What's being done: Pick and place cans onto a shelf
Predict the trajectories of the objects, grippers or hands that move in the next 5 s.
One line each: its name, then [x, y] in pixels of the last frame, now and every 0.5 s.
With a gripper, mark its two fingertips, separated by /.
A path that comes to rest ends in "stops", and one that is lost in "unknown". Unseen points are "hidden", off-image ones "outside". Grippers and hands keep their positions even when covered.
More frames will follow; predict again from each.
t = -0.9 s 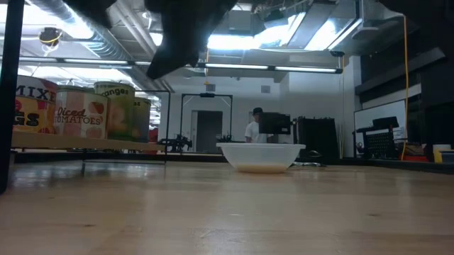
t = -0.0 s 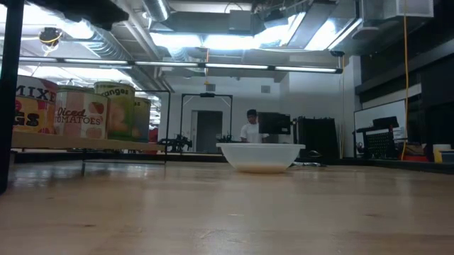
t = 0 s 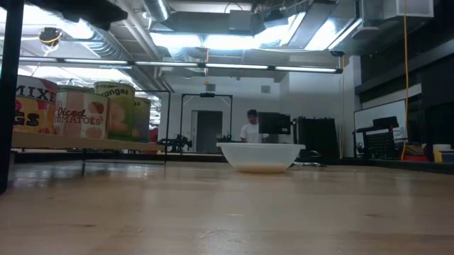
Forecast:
robot's left gripper: [128, 15]/[122, 12] [103, 19]/[97, 15] [103, 23]/[95, 18] [110, 38]/[103, 34] [110, 37]/[103, 34] [110, 40]/[103, 36] [113, 55]/[107, 51] [112, 60]/[106, 57] stops
robot's right gripper: outside outside outside outside outside outside [343, 12]/[341, 16] [373, 24]/[369, 28] [372, 42]/[369, 45] [358, 61]/[356, 62] [357, 63]/[355, 65]

